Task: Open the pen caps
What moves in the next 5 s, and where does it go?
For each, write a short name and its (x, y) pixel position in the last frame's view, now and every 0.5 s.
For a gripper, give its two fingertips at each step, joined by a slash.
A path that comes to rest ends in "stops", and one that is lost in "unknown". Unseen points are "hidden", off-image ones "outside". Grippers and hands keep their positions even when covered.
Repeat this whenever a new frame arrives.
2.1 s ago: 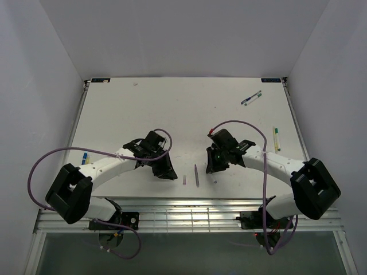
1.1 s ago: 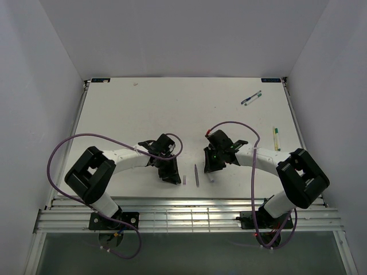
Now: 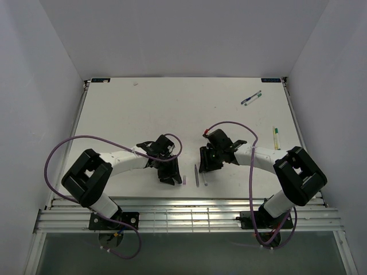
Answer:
white pen with green end: (278, 140) (278, 140) (278, 140) (278, 140) (278, 140) (278, 140) (278, 140) (278, 140) (279, 139) (282, 138) (290, 129)
robot's left gripper: (175, 183)/(181, 182) (174, 177)/(181, 175) (179, 166)/(186, 165) (180, 168)/(187, 167) (180, 168)/(187, 168) (181, 168)/(188, 167) (181, 168)/(187, 167) (181, 168)/(188, 167) (181, 167)/(188, 166) stops
robot's right gripper: (200, 170)/(206, 170) (213, 143)/(222, 144) (264, 127)/(273, 133) (279, 134)/(286, 138) (280, 138)/(286, 141) (281, 138)/(286, 141) (279, 140)/(284, 143) (279, 140)/(283, 142) (280, 139)/(283, 141) (282, 141)/(285, 142) (286, 142)/(287, 142)

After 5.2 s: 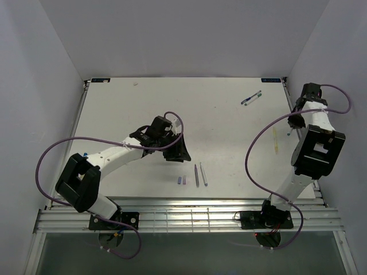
white pen with green end: (294, 125) (220, 133) (201, 147) (192, 154) (190, 154) (190, 154) (191, 154) (193, 155) (196, 157) (210, 165) (215, 168)
green pen cap: hidden (211, 124) (195, 138) (186, 144) (183, 144) hidden hidden hidden hidden hidden hidden
robot's left gripper: (184, 160)/(190, 159) (183, 144)/(189, 140) (183, 144)/(188, 138) (184, 146)/(189, 140) (186, 144)/(187, 143) (186, 144)/(187, 143) (187, 141)/(188, 139) (189, 137)/(190, 136) (182, 117)/(183, 116) (177, 162)/(178, 161) (174, 174)/(175, 174)
robot's right gripper: (292, 127)/(293, 127) (219, 131)/(220, 131) (196, 156)/(197, 156) (190, 154)/(191, 154) (188, 154)/(188, 154) (184, 154)/(187, 154) (188, 152)/(189, 152) (188, 153)/(189, 153) (189, 157)/(190, 157) (212, 165)/(213, 165) (212, 168)/(214, 168)

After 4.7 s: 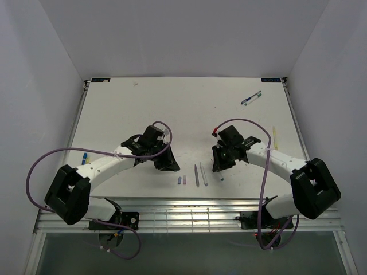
robot's left gripper: (177, 169)/(179, 169) (173, 176)/(175, 175) (173, 179)/(175, 179) (172, 181)/(176, 180) (172, 180)/(176, 179) (174, 172)/(179, 171) (175, 169)/(180, 168) (177, 165)/(183, 164) (181, 163)/(186, 163) stops
robot's right gripper: (214, 170)/(215, 170) (212, 168)/(213, 168) (211, 168)/(212, 168) (210, 168)/(211, 168) (210, 169)/(211, 169) (207, 169)/(210, 169) (207, 169)/(211, 168) (223, 124)/(232, 125) (266, 127)/(277, 132) (272, 133)/(281, 137) (272, 141)/(278, 143)

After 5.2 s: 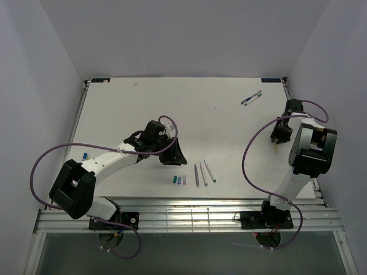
thin yellow highlighter pen: (276, 140) (269, 138) (221, 129) (194, 156) (189, 160) (188, 159) (187, 160) (188, 158) (191, 154) (193, 151) (189, 160)
translucent pen cap: hidden hidden (219, 119) (186, 145) (180, 148) (180, 147) (179, 147) (181, 145) (184, 141) (187, 139) hidden
robot's left gripper: (182, 163)/(187, 162) (181, 162)/(186, 161) (181, 149)/(186, 146) (180, 149)/(185, 144) (180, 148)/(185, 144) (181, 148)/(184, 145) (183, 146)/(183, 146) (183, 146)/(183, 146) (187, 140)/(187, 140) (188, 137)/(188, 137) (176, 119)/(176, 119)
robot's right gripper: (274, 141)/(277, 143) (271, 141)/(272, 141) (216, 135)/(216, 135) (193, 158)/(194, 158) (190, 162)/(190, 162) (188, 162)/(189, 162) (187, 162)/(188, 162) (184, 159)/(185, 159) (190, 153)/(191, 152) (189, 152)/(190, 151) (185, 157)/(185, 157)

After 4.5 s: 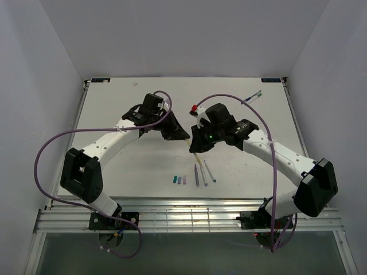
thin yellow highlighter pen: (193, 151) (190, 161) (202, 163) (218, 169) (222, 171) (221, 171) (219, 172) (218, 173) stops
translucent pen cap: (187, 139) hidden hidden hidden hidden hidden (173, 176) stops
robot's left gripper: (188, 136)/(188, 136) (177, 119)/(177, 119) (164, 148)/(164, 148) (167, 172)/(167, 172) (168, 177)/(168, 177) (166, 179)/(169, 178) (166, 179)/(170, 178) (161, 167)/(167, 165) (128, 152)/(135, 147) (89, 158)/(95, 149) (74, 159)/(82, 151)
robot's right gripper: (190, 151)/(190, 151) (185, 158)/(185, 158) (207, 158)/(207, 158) (220, 168)/(220, 168) (219, 168)/(220, 167) (219, 169)/(219, 168) (218, 169)/(218, 169) (214, 169)/(220, 168) (212, 160)/(220, 158) (211, 165)/(219, 163) (208, 167)/(216, 165)

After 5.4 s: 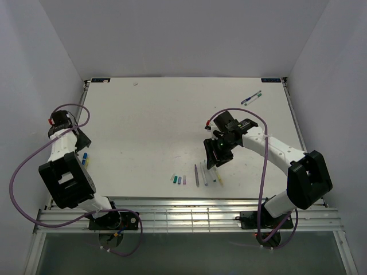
white marker with blue cap: (83, 164) (83, 164) (83, 164) (83, 164) (83, 164) (84, 164) (85, 165) (87, 166) (89, 168) (95, 166) (104, 161)
pale yellow marker: (85, 168) (85, 168) (85, 168) (85, 168) (85, 168) (86, 168) (88, 168) (90, 168) (93, 170) (100, 168) (108, 161)
robot's left gripper: (77, 154)/(86, 147) (77, 160)/(86, 153) (77, 163)/(87, 156) (76, 165)/(90, 154) (75, 165)/(89, 155) (79, 166)/(92, 156) (82, 167)/(95, 157) (83, 167)/(95, 158) (87, 166)/(94, 161) (93, 165)/(98, 160) (104, 159)/(109, 155)

